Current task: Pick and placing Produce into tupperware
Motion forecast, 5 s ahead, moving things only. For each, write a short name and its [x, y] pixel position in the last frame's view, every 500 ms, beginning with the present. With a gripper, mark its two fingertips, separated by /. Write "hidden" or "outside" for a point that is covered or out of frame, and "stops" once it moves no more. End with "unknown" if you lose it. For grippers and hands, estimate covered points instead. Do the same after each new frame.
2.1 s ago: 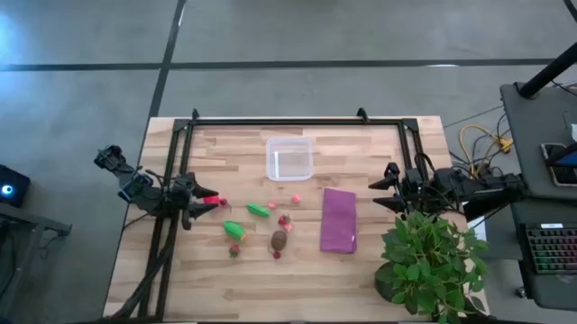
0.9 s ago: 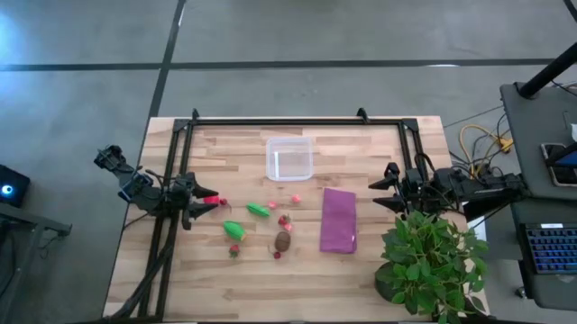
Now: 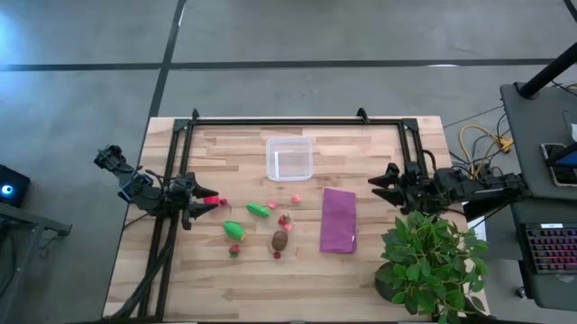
robot's left gripper: [219, 195]/[219, 205] [219, 195]/[219, 205] [210, 175]/[207, 182] [138, 142]/[133, 159] [182, 125]/[188, 138] [147, 86]/[153, 99] [185, 167]/[178, 186] [224, 166]/[226, 180] [227, 161]/[232, 170] [200, 159]/[209, 165] [196, 175]/[203, 182]

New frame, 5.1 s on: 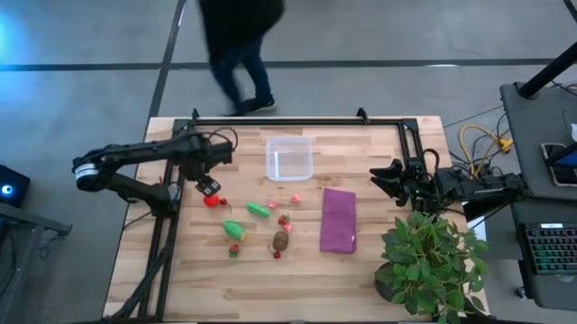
red toy tomato: [211, 200] [211, 200] [211, 200] [211, 200] [211, 200] [211, 200] [211, 200] [211, 200] [211, 200] [225, 189] [269, 161]
robot's left gripper: [194, 178]/[201, 186] [202, 184]/[209, 192] [201, 194]/[209, 201] [207, 191]/[212, 200] [205, 192]/[214, 203] [210, 195]/[217, 207] [214, 194]/[221, 206] [212, 196]/[218, 208] [213, 196]/[219, 207] [220, 185]/[226, 197] [275, 149]/[280, 162]

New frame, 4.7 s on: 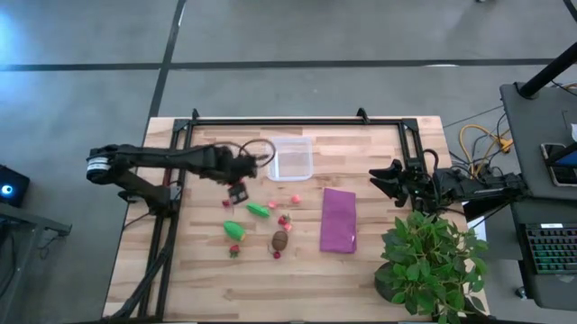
red toy tomato: [234, 182] [281, 152] [284, 147] [285, 151] stops
robot's left gripper: [238, 169]/[243, 182] [285, 145]/[289, 157] [275, 146]/[280, 158] [265, 149]/[270, 165] [230, 178]/[226, 196] [222, 191]/[217, 206] [227, 194]/[223, 205] [228, 195]/[224, 206] [228, 197]/[224, 208] stops

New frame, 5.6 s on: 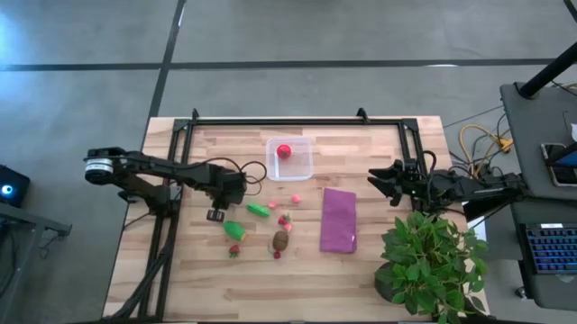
dark red cherry: hidden hidden hidden [289, 168] [300, 170] stops
robot's left gripper: [231, 200]/[229, 203] [258, 175]/[258, 179] [284, 148]/[284, 152] [279, 151]/[280, 163] [247, 184]/[242, 197] [234, 210]/[226, 222] [237, 221]/[230, 233] [241, 224]/[234, 236] [240, 225]/[234, 237] [239, 221]/[234, 232] [264, 166]/[262, 177]

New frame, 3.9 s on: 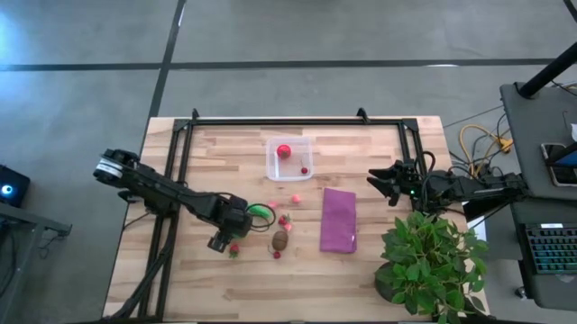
red toy tomato: [283, 151] [283, 151] [283, 151] [283, 151] hidden [293, 153] stops
robot's left gripper: [240, 225]/[234, 237] [239, 225]/[234, 234] [256, 179]/[254, 190] [286, 148]/[285, 160] [273, 150]/[274, 167] [238, 186]/[241, 200] [219, 226]/[231, 235] [222, 246]/[237, 253] [229, 251]/[244, 257] [232, 252]/[240, 256] [235, 249]/[241, 252]

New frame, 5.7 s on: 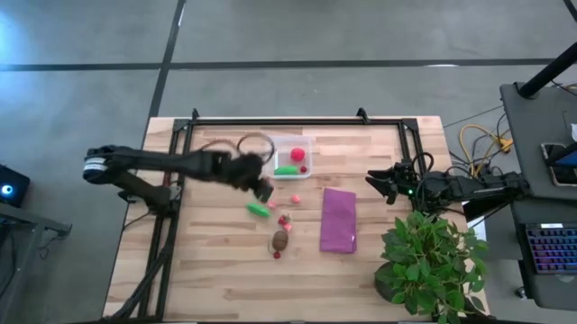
green toy cucumber: [258, 210] [258, 210] [258, 210] [258, 210] [258, 210] hidden hidden hidden hidden [284, 156] [281, 158]
robot's left gripper: [264, 182]/[270, 186] [278, 160]/[283, 165] [272, 156]/[279, 167] [263, 199]/[259, 214] [261, 203]/[258, 218] [260, 206]/[257, 220] [259, 207]/[258, 214] [271, 183]/[271, 191] [278, 142]/[280, 149] [280, 148]/[284, 160] [282, 142]/[291, 158]

